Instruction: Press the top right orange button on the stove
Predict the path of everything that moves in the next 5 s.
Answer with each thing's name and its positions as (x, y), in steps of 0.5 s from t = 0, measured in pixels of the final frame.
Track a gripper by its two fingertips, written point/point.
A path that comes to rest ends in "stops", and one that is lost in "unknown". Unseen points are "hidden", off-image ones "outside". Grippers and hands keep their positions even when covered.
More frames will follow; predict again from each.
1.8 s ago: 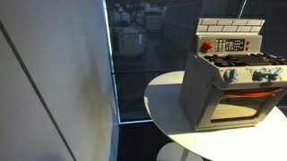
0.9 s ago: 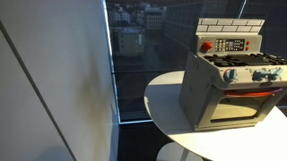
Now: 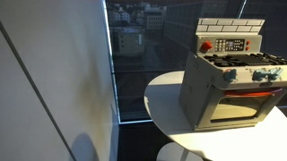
black robot gripper: outside outside outside outside outside outside (272, 37)/(285, 41) (272, 36)/(285, 40) (272, 36)/(285, 40) (270, 39)/(285, 43) (263, 41)/(285, 45)

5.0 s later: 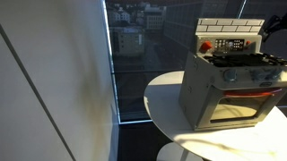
black robot gripper: (263, 41)/(285, 45) (260, 42)/(284, 45) (257, 42)/(281, 46) (256, 43)/(279, 46) (255, 43)/(278, 47) (254, 44)/(277, 47) (253, 44)/(275, 47) (251, 44)/(273, 48) stops

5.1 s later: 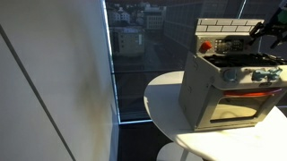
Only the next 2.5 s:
black robot gripper: (250, 44)/(272, 48) (251, 45)/(273, 49) (258, 44)/(281, 48) outside outside outside

